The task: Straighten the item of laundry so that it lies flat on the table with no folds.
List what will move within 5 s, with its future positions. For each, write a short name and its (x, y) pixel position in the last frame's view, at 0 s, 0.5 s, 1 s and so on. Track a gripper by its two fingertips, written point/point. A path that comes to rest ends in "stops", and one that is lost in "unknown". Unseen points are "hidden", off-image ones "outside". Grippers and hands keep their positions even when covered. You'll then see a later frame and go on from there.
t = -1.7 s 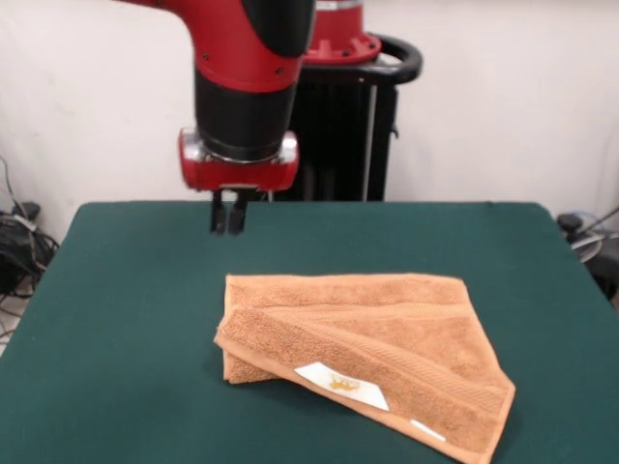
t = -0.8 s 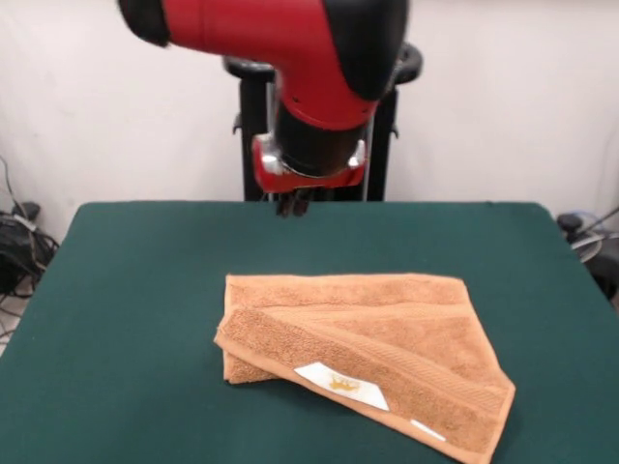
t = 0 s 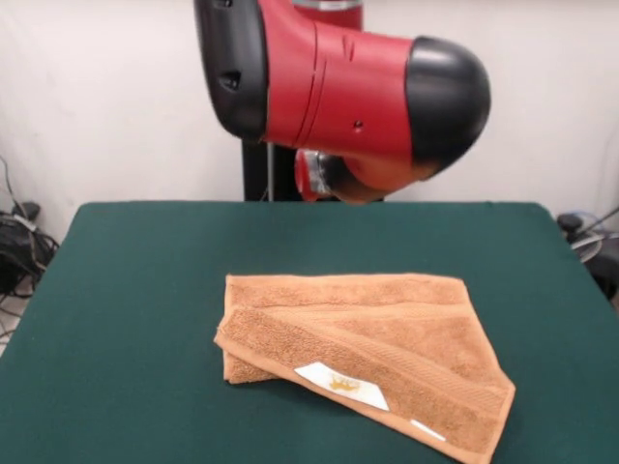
gripper: (320, 190)/(320, 190) (297, 235)/(297, 235) (262, 298)/(262, 298) (249, 302)/(249, 302) (242, 273)/(242, 273) (243, 151)/(243, 151) (226, 163)/(226, 163) (214, 204)/(214, 204) (249, 217)/(249, 217) (290, 214)/(290, 214) (300, 233)/(300, 233)

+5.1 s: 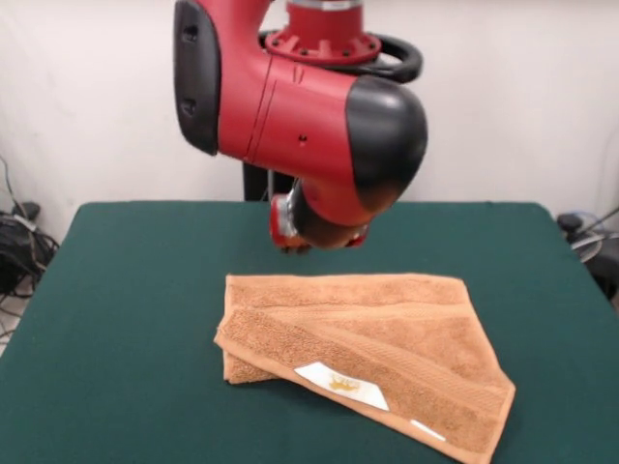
orange towel: (373, 352) (373, 352) (373, 353) (372, 357) (367, 365) (362, 369) stops
gripper: (298, 248)/(298, 248) (294, 312)/(294, 312) (299, 338)/(299, 338) (297, 352)/(297, 352) (283, 393)/(283, 393) (268, 413)/(268, 413) (293, 408)/(293, 408) (333, 359)/(333, 359) (332, 246)/(332, 246) (304, 273)/(304, 273) (289, 295)/(289, 295)

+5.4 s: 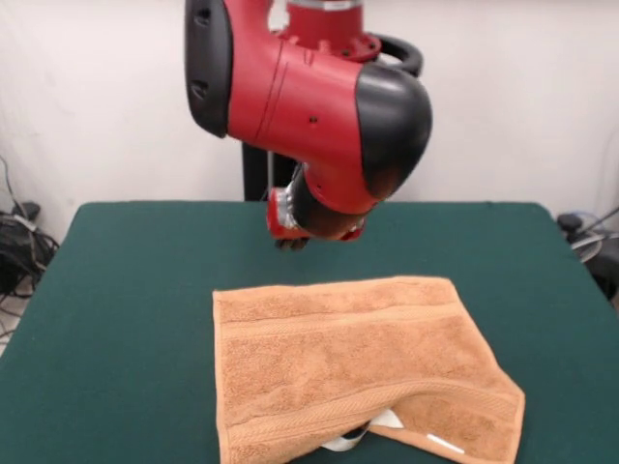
gripper: (290, 248)/(290, 248) (297, 228)/(297, 228) (294, 222)/(294, 222) (278, 240)/(278, 240) (258, 267)/(258, 267) (254, 289)/(254, 289) (279, 300)/(279, 300) (303, 306)/(303, 306) (299, 322)/(299, 322) (292, 337)/(292, 337) (296, 343)/(296, 343)

